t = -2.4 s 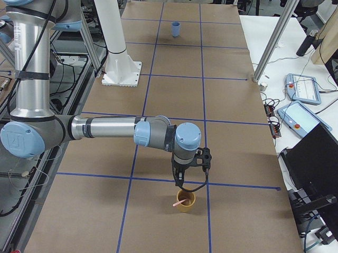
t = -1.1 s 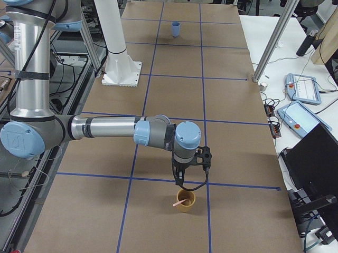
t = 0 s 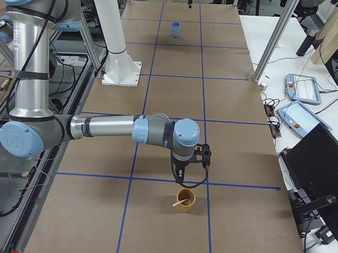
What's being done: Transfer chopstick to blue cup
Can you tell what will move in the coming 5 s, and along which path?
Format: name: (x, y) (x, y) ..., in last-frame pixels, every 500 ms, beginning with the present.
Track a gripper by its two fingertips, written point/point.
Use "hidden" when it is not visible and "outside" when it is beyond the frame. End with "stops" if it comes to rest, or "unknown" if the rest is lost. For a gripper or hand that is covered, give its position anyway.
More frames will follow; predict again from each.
blue cup: (176, 29) (176, 29) (176, 29) (176, 29) (176, 29) (177, 30) (184, 33) (190, 38) (189, 55) (190, 64) (190, 70)
robot's left gripper: (188, 8)/(189, 11) (181, 19)/(182, 22) (176, 22)/(177, 24) (175, 22)/(176, 25) (175, 25)/(175, 27) (176, 27)/(176, 27) (178, 26)/(179, 26) (189, 35)/(189, 36) (187, 51)/(187, 51) (188, 64)/(188, 64) (188, 65)/(188, 65)

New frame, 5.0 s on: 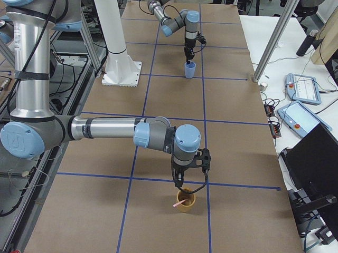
robot's left gripper: (188, 65)/(188, 65) (186, 58)/(189, 62) (186, 43)/(190, 47) (186, 34)/(190, 39) (188, 31)/(192, 35) (193, 18)/(194, 23) (193, 13)/(193, 19) stops
robot's right gripper: (178, 163)/(178, 182) (180, 161)/(180, 181) (192, 157)/(194, 176) (199, 145)/(201, 164) (194, 153)/(199, 172) (184, 176)/(196, 195) (172, 190)/(187, 207) (170, 202)/(183, 217) (175, 203)/(185, 214) (177, 203)/(185, 212) (178, 202)/(183, 208)

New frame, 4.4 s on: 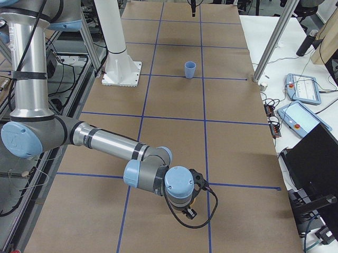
yellow-brown cup: (186, 200) (186, 200) (186, 200) (186, 200) (186, 200) (186, 200) (187, 198) (188, 196) (190, 194) stops
robot's right gripper: (177, 203)/(185, 212) (178, 202)/(184, 209) (178, 202)/(182, 207) (178, 204)/(180, 207) (176, 205)/(179, 208) (177, 205)/(179, 206) (179, 196)/(180, 198) (176, 185)/(177, 186) (174, 189)/(175, 191) (181, 173)/(183, 175) (206, 132)/(208, 134)

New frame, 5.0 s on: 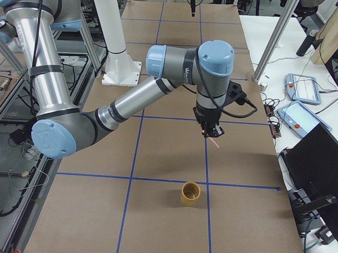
pink chopstick: (212, 141) (213, 103) (208, 82) (200, 72) (191, 63) (187, 59) (186, 60) (186, 61) (186, 63) stops
robot's left gripper: (192, 13)/(193, 19) (192, 14)/(193, 19) (194, 12)/(195, 17) (196, 11)/(197, 17) (197, 10)/(197, 16) (197, 10)/(198, 16) (198, 8)/(199, 14) (199, 7)/(199, 13) (199, 7)/(199, 13) (200, 6)/(200, 11) (200, 4)/(200, 9)
robot's right gripper: (205, 135)/(206, 136) (210, 91)/(211, 92) (201, 69)/(201, 71) (188, 55)/(189, 56) (183, 52)/(183, 52) (180, 51)/(181, 52) (178, 52)/(178, 53) (180, 55)/(180, 55) (180, 52)/(182, 58) (189, 52)/(192, 62) (199, 76)/(202, 87)

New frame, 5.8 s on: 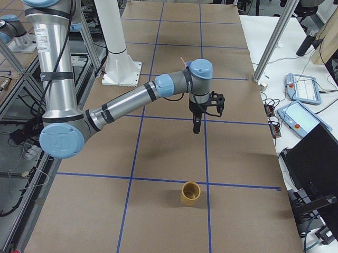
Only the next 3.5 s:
robot's right gripper: (197, 118)/(196, 133) (186, 143)/(186, 162) (181, 155)/(179, 174) (180, 160)/(178, 179) stops

